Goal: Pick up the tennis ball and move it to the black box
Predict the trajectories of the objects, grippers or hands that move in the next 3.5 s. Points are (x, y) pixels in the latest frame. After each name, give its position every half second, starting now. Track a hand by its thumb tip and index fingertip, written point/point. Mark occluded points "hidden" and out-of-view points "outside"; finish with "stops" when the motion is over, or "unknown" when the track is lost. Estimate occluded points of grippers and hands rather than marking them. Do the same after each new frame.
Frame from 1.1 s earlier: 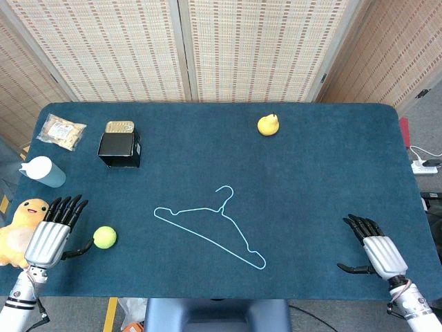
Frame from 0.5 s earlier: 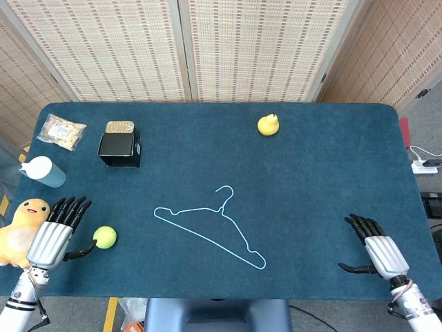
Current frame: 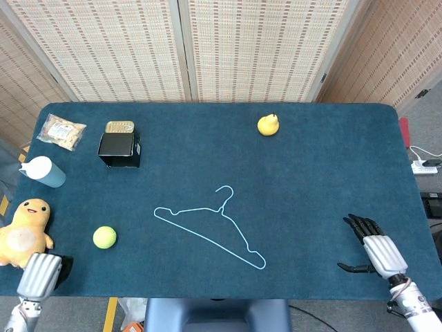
yellow-green tennis ball: (104, 237) (104, 237) (104, 237) (107, 228) (110, 207) (112, 191) (114, 173) (119, 157)
left robot hand: (71, 259)/(63, 265) (97, 273)/(88, 279) (109, 257)/(102, 263) (118, 241)/(110, 246) (123, 219)/(115, 224) (123, 204)/(116, 207) (130, 190)/(124, 181) (135, 186)/(129, 166)

